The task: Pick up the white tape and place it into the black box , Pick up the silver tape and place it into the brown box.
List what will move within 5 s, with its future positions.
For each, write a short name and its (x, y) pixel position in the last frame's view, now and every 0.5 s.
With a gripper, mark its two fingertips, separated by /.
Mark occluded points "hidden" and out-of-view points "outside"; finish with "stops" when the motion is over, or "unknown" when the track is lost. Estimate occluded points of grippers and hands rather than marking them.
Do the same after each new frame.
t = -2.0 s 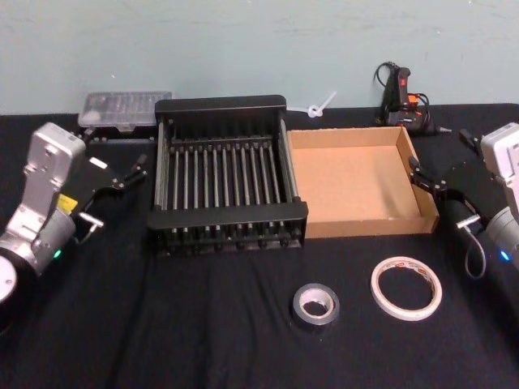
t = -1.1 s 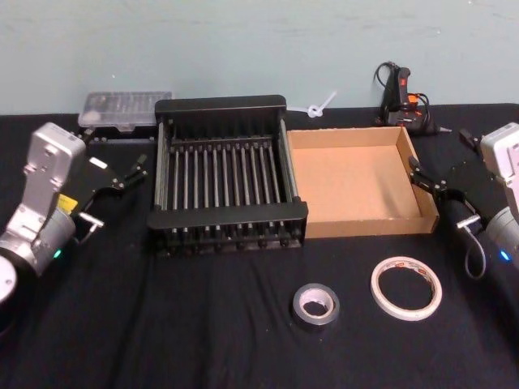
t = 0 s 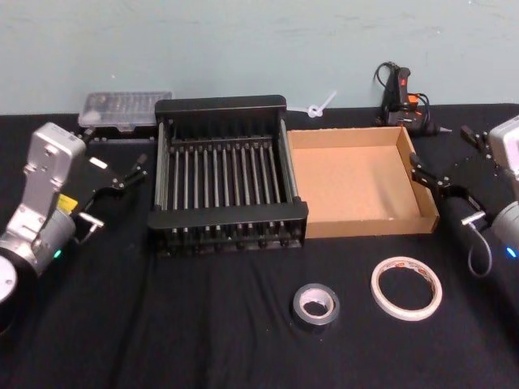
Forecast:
robot's right gripper: (413, 153)/(460, 130) (417, 165)/(463, 140) (417, 208)/(459, 181) (413, 244)/(452, 220) (406, 263)/(443, 239) (400, 276)/(435, 252) (394, 282)/(429, 257) (391, 284)/(425, 260) (391, 284)/(425, 260) (391, 284)/(426, 260) (394, 281)/(421, 262)

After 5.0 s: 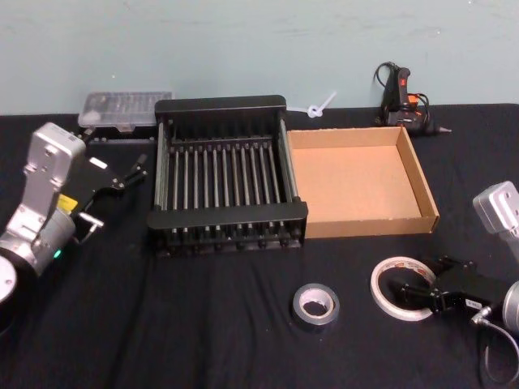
white tape roll: (405, 289) (397, 296) (395, 296) (395, 288) (377, 245) (356, 194) (323, 172) (287, 157) (259, 154) (255, 160) (256, 190)
robot's right gripper: (394, 281)/(421, 262) (404, 275)/(414, 268) (409, 273)/(413, 271) (409, 268)/(413, 266) (409, 213)/(413, 210) (375, 165)/(379, 162) (335, 141)/(339, 138) (302, 130)/(306, 127) (269, 130)/(273, 127) (269, 129)/(273, 126) (263, 133)/(276, 121)

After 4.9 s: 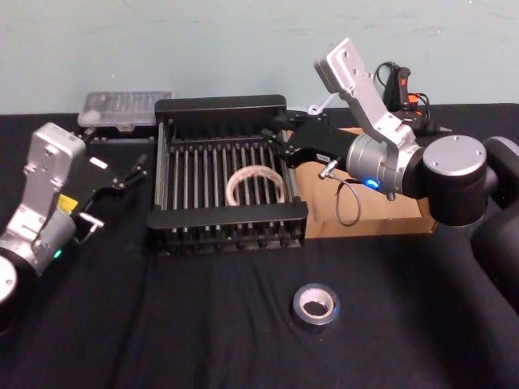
robot's right gripper: (265, 132)/(275, 123) (256, 139)/(282, 116) (257, 141)/(291, 112) (287, 152)/(322, 122) (314, 209)/(345, 174) (313, 264)/(339, 227) (315, 286)/(340, 248) (315, 294)/(339, 256) (314, 299)/(338, 261) (312, 302)/(335, 264) (312, 302)/(335, 264)

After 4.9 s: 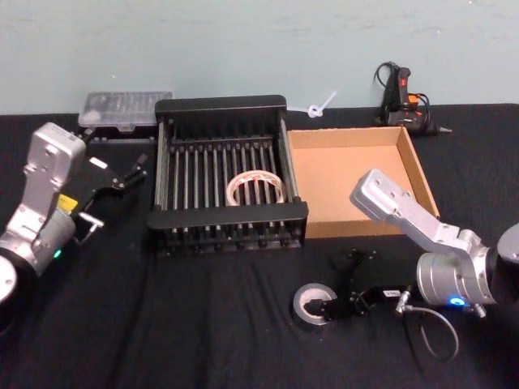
silver tape roll: (315, 307) (318, 305) (321, 304) (326, 294) (339, 252) (352, 211) (362, 179) (361, 184) (360, 190) stops
robot's right gripper: (312, 302)/(335, 264) (314, 298)/(332, 268) (320, 288)/(327, 277) (323, 286)/(327, 279) (328, 269)/(332, 263) (356, 189)/(362, 184) (370, 160)/(376, 157) (372, 158)/(378, 155) (371, 159)/(378, 155) (360, 164)/(385, 150) (355, 167)/(391, 147)

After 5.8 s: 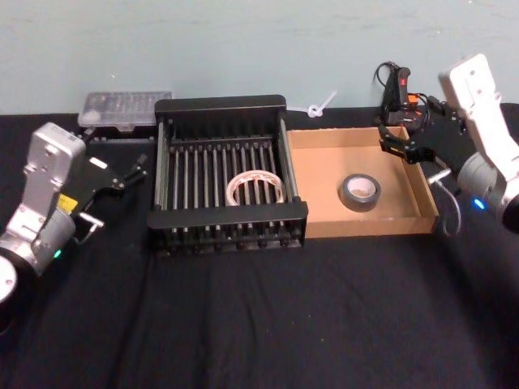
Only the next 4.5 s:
robot's right gripper: (381, 127)/(427, 102) (383, 153)/(428, 124) (385, 155)/(430, 128) stops

